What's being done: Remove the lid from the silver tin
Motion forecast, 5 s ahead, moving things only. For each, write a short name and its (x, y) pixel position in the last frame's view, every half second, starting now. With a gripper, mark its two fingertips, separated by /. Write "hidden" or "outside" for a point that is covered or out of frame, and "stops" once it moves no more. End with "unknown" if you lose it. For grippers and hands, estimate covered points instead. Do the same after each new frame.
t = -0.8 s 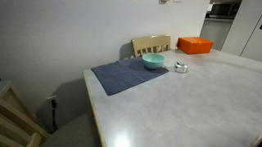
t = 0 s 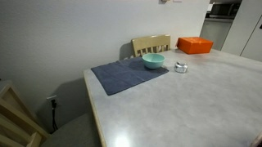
gripper: outside (260, 2)/(250, 4) (233, 13)/(219, 13) (218, 22)/(205, 23) (209, 26)/(198, 26) (201, 36)/(191, 38) (196, 44)/(186, 46) (193, 45)/(183, 47) (191, 53)/(181, 56) (189, 57)/(179, 60) (188, 63)/(178, 66)

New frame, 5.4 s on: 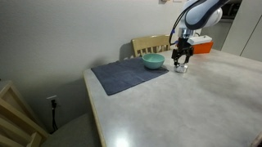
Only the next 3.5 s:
silver tin lid: (181, 64) (182, 64) (183, 63) (183, 64) (185, 71) (181, 76) (176, 79) (176, 79)
gripper: (186, 63)/(176, 65) (186, 62)/(178, 64) (188, 61)/(181, 64) (187, 60)/(179, 63) (190, 70)/(184, 74) (183, 75)/(177, 79) (179, 77)/(173, 81) (180, 75)/(173, 80)

